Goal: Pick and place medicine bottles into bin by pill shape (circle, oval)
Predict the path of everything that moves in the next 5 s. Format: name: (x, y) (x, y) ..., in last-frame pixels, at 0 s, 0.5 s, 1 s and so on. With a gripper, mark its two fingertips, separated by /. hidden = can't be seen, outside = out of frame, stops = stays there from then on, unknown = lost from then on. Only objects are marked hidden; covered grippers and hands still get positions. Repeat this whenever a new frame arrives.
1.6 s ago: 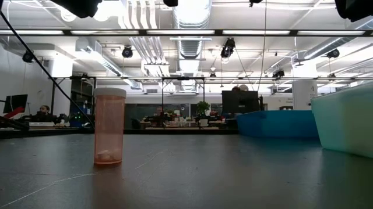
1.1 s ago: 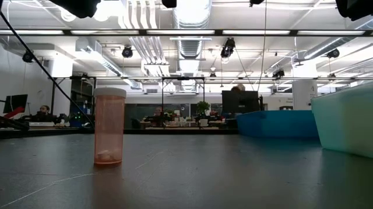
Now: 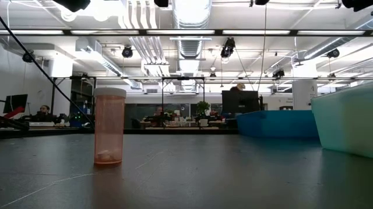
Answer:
amber pill bottle: hidden hidden (211, 10) (211, 10) (213, 10) (221, 10) (291, 11) hidden hidden hidden hidden
right gripper: outside outside outside (209, 0)/(217, 2) outside (209, 0)/(217, 3) (279, 0)/(276, 6) outside outside outside outside

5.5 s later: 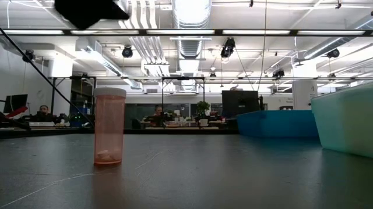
pink pill bottle with white cap: (109, 126) (109, 126) (109, 126) (122, 116) (181, 78) (230, 36) (243, 19) (247, 9) (248, 8) (248, 9) (251, 24)
left gripper: (111, 0)/(129, 17) (97, 79)/(125, 91) (105, 110)/(128, 109) (125, 98)/(138, 96) (186, 67)/(187, 63) (234, 24)/(227, 27) (246, 7)/(236, 12) (246, 1)/(236, 4) (245, 0)/(236, 3) (245, 0)/(236, 3) (228, 9)/(221, 11)
right gripper: outside outside outside outside outside outside (268, 0)/(262, 3) (257, 1)/(256, 7) (249, 8)/(247, 12) (247, 10)/(245, 13) (250, 26)/(250, 28)

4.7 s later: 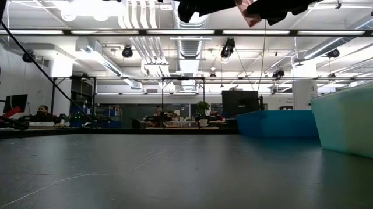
pink pill bottle with white cap: (248, 9) (254, 34) (259, 60) (265, 82) (272, 106) hidden hidden hidden hidden hidden hidden
left gripper: (245, 0)/(236, 3) (217, 15)/(210, 17) (189, 30)/(184, 30) (164, 38)/(161, 37) (149, 24)/(146, 23) (143, 26)/(141, 26) (130, 30)/(127, 30) (116, 34)/(113, 33) (103, 38)/(100, 37) (96, 41)/(93, 40) (92, 49)/(89, 47)
right gripper: (247, 10)/(245, 13) (252, 36)/(254, 39) (257, 62)/(262, 64) (262, 84)/(270, 85) (270, 109)/(278, 108) (267, 115)/(280, 114) (265, 87)/(275, 84) (263, 59)/(270, 54) (265, 37)/(270, 30) (285, 36)/(289, 33) (291, 46)/(294, 44)

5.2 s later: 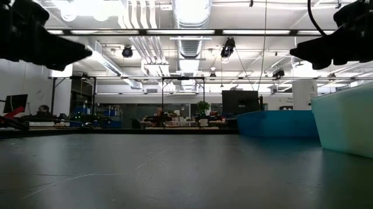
left gripper: (92, 53)/(89, 52) (93, 65)/(91, 63) (93, 71)/(91, 69) stops

